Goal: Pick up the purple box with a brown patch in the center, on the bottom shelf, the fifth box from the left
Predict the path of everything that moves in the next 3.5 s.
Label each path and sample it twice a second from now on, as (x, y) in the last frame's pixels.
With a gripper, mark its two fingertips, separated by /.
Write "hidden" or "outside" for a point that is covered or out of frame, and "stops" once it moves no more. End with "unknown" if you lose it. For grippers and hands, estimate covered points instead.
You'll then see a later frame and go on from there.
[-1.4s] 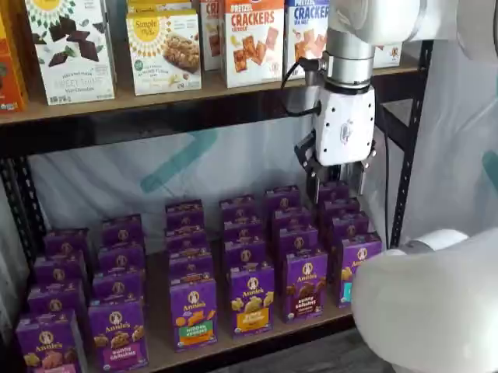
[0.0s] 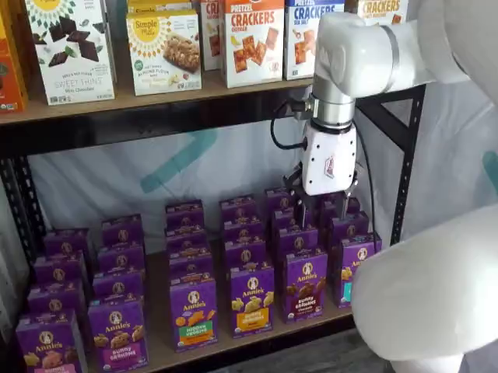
robot gripper: (302, 228)/(343, 219) (300, 242)/(338, 232) (298, 254)/(335, 245) (295, 263)/(331, 255) (294, 269)/(328, 260) (292, 272)/(326, 264) (291, 271)/(323, 262) (290, 269)/(321, 261)

